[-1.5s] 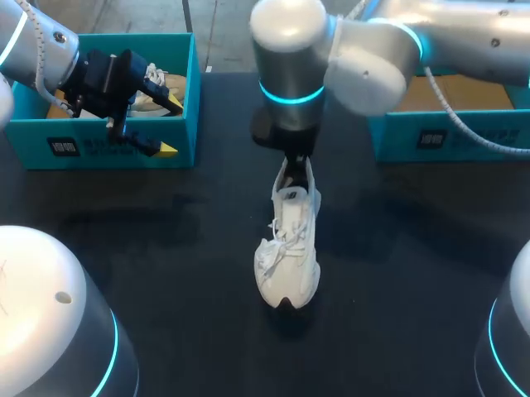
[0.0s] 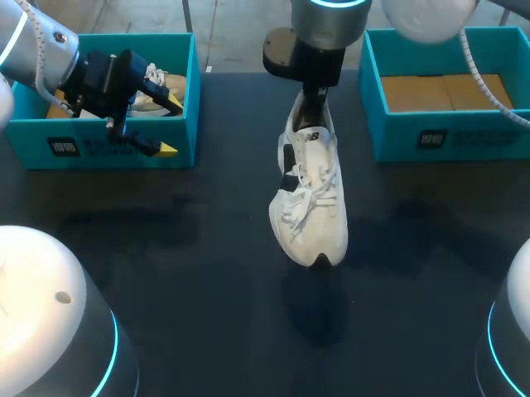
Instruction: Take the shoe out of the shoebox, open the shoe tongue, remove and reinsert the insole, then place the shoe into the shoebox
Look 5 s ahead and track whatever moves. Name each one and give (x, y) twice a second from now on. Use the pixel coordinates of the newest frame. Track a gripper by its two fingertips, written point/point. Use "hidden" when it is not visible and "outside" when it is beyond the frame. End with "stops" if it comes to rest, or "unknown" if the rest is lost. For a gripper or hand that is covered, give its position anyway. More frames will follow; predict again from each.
white sneaker with black logo: (310, 183) (352, 169) (385, 152) (400, 141) (440, 120) (476, 97) (485, 94) (500, 90) (519, 85) (527, 86) (524, 91)
robot's right gripper: (312, 117)/(313, 111) (337, 106)/(337, 99) (373, 80)/(374, 74) (377, 82)/(378, 76) (411, 61)/(410, 55) (445, 46)/(444, 40) (453, 49)/(451, 43) (460, 45)/(459, 40) (503, 36)/(503, 31) outside outside

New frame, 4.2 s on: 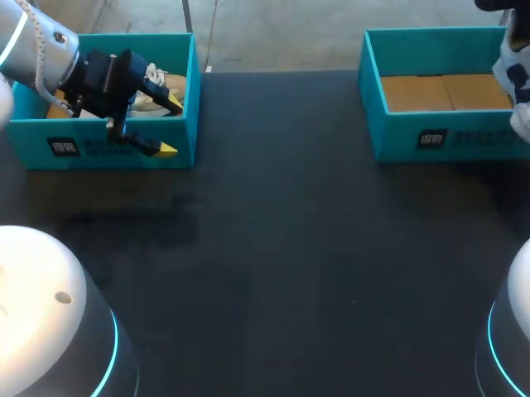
white sneaker with black logo: (527, 83) (528, 88) (519, 89) (503, 78) (495, 74) (486, 65) (483, 57) (479, 69) (475, 75) (472, 83) (469, 93)
robot's right gripper: (520, 41)/(520, 35) outside outside outside outside outside outside outside outside outside outside

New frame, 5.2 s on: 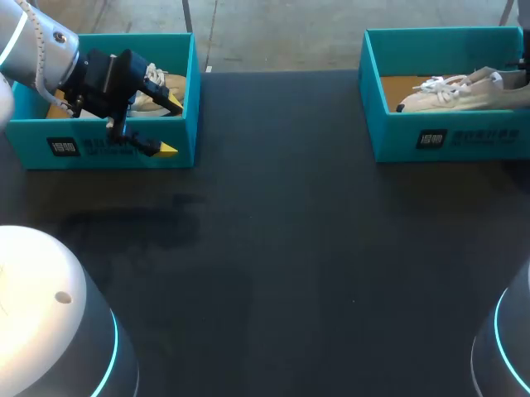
white sneaker with black logo: (468, 98) (465, 102) (462, 106) stops
robot's right gripper: outside outside (528, 109)/outside (523, 118)/(528, 118) (520, 116)/outside (523, 97)/outside (521, 96)/outside (521, 95)/(522, 95) (500, 86)/(500, 86) (490, 84)/(492, 83) (494, 90)/(502, 79)

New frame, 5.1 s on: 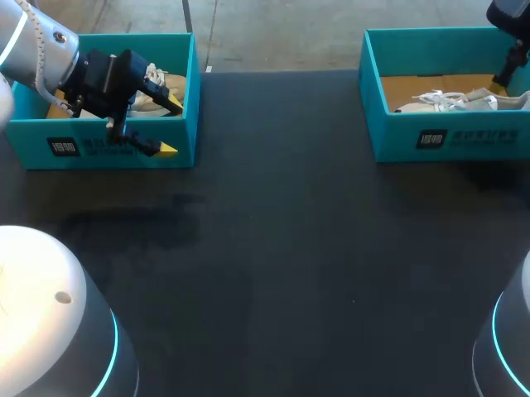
robot's left gripper: (179, 113)/(174, 151) (164, 101)/(161, 140) (113, 81)/(125, 111) (105, 79)/(123, 106) (103, 83)/(111, 115) (102, 83)/(93, 118) (94, 71)/(74, 106) (91, 81)/(58, 109) (94, 82)/(56, 102) (65, 70)/(22, 80) (62, 69)/(21, 73)

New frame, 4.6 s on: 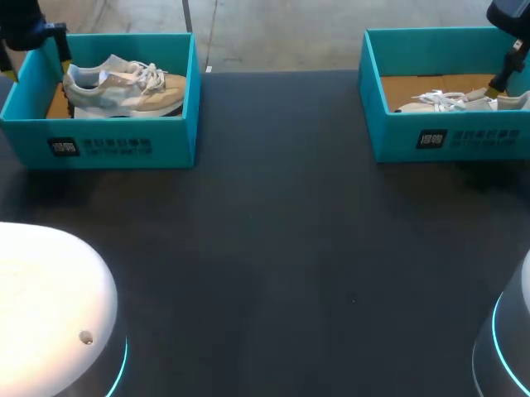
beige and white sneaker: (124, 90) (124, 90) (124, 90) (124, 90) (124, 90) (124, 90) (124, 90) (124, 90) (124, 90) (118, 82) (111, 64)
robot's left gripper: (62, 72)/(18, 79) (62, 69)/(20, 72) (70, 71)/(29, 71) (72, 71)/(33, 69) (82, 74)/(46, 72) (89, 84)/(54, 82) (91, 93)/(57, 91) (86, 95)/(58, 94) (80, 94)/(63, 93) (69, 90)/(63, 89) (58, 68)/(52, 67)

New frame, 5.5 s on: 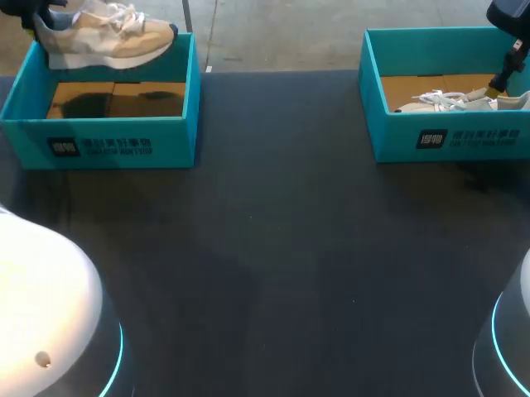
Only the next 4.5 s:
beige and white sneaker: (104, 36) (105, 33) (106, 30) (107, 27) (135, 41) (171, 64) (208, 106) (239, 142) (266, 176) (281, 201)
robot's left gripper: (44, 38)/(37, 37) (34, 19)/(27, 18) (33, 20)/(26, 19) (42, 23)/(34, 22) (63, 32)/(55, 31) (97, 60)/(88, 59) (130, 108)/(121, 107) (158, 145)/(148, 145) (179, 179)/(169, 178) (196, 210)/(187, 210)

